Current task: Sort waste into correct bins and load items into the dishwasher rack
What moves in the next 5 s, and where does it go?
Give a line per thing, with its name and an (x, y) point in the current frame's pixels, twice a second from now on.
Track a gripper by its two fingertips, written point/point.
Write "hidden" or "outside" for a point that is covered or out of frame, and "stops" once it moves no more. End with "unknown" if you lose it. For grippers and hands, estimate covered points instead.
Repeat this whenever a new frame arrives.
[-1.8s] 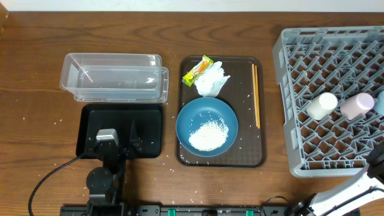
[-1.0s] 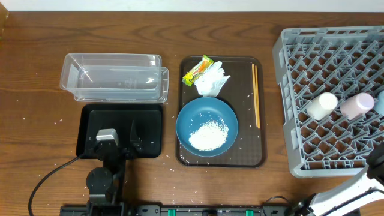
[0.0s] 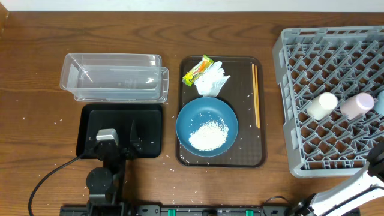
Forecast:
wooden chopstick: (255, 95) (255, 95) (255, 95) (255, 95) (255, 95) (255, 95) (255, 95) (254, 95) (249, 96) (255, 87) (275, 73)
robot's right gripper: outside outside outside (321, 43)/(343, 57) (255, 63)/(269, 65) (246, 80)/(259, 81) (245, 82)/(257, 82) (245, 82)/(255, 82) (246, 84)/(247, 84) (248, 84)/(248, 84) (306, 44)/(306, 44)

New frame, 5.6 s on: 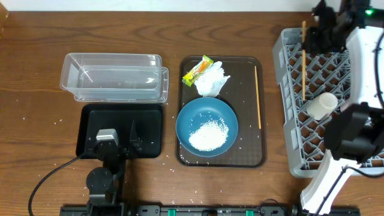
wooden chopstick: (257, 97) (257, 97) (257, 97) (257, 98) (255, 98) (254, 98) (286, 70) (304, 52) hidden hidden hidden
robot's right gripper: (301, 48)/(303, 48) (282, 55)/(301, 57) (256, 65)/(272, 64) (251, 85)/(261, 85) (249, 94)/(258, 94) (255, 92)/(255, 92) (301, 49)/(301, 49) (296, 52)/(302, 52) (288, 60)/(298, 62) (295, 41)/(324, 52) (318, 48)/(350, 60)

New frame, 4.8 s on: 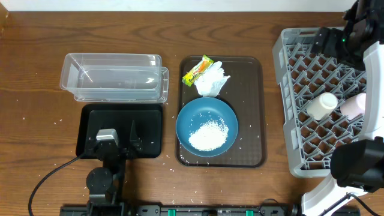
robot's left gripper: (103, 124)/(134, 121) (103, 124)/(134, 121) (103, 124)/(134, 121) (123, 122)/(148, 124) (146, 121)/(156, 133) (146, 117)/(166, 115) (168, 116)/(190, 115) (193, 125)/(222, 133) (199, 122)/(228, 132) (215, 121)/(241, 131) (218, 120)/(240, 129)

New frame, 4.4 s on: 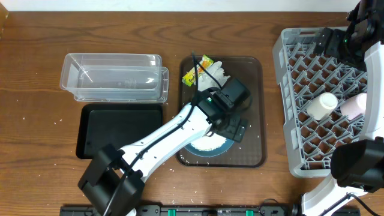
blue bowl: (207, 127) (207, 127) (207, 127) (207, 127) (207, 127) (207, 127) (206, 125) (204, 122) (198, 117) (182, 109) (164, 105)
white rice: (208, 136) (208, 136) (208, 136) (208, 136) (208, 136) (208, 136) (206, 134) (201, 131) (191, 127) hidden (160, 122)
robot's left gripper: (213, 122)/(239, 132) (217, 120)/(240, 130) (221, 128)/(241, 136) (223, 130)/(238, 136) (229, 133)/(238, 137) (231, 135)/(237, 139) (233, 138)/(234, 138) (234, 135)/(235, 135) (226, 125)/(227, 126) (207, 109)/(208, 109) (189, 97)/(190, 97)

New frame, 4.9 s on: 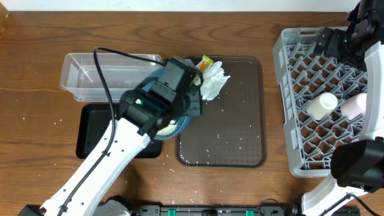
blue bowl: (166, 104) (156, 108) (147, 113) (144, 117) (142, 116) (135, 114) (126, 114) (122, 120) (121, 117) (119, 117) (145, 119)
white rice: (162, 122) (153, 125) (144, 128) (143, 131) (140, 128) (131, 130) (123, 135) (125, 139) (126, 138) stops
robot's left gripper: (192, 99)/(192, 99) (179, 95)/(180, 95) (169, 101)/(170, 101) (161, 105)/(162, 104) (155, 100)/(156, 100) (137, 94)/(137, 94) (124, 100)/(124, 99) (113, 104)/(113, 103) (112, 104)/(111, 104) (111, 104)/(110, 104) (125, 111)/(125, 110)

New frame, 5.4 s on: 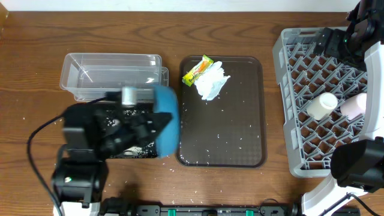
blue bowl: (166, 121) (196, 127) (214, 125) (208, 127) (211, 128) stops
crumpled white napkin: (212, 80) (212, 80) (212, 80) (212, 80) (212, 80) (212, 80) (212, 80) (212, 80) (215, 73) (191, 62) (149, 55)
robot's left gripper: (170, 115)/(170, 115) (217, 124)/(218, 124) (240, 137)/(241, 137) (234, 139)/(240, 142) (226, 125)/(235, 129) (185, 61)/(201, 63) (198, 61)/(214, 66) (195, 74)/(209, 80) (206, 77)/(206, 78) (186, 42)/(187, 42) (131, 46)/(132, 46)

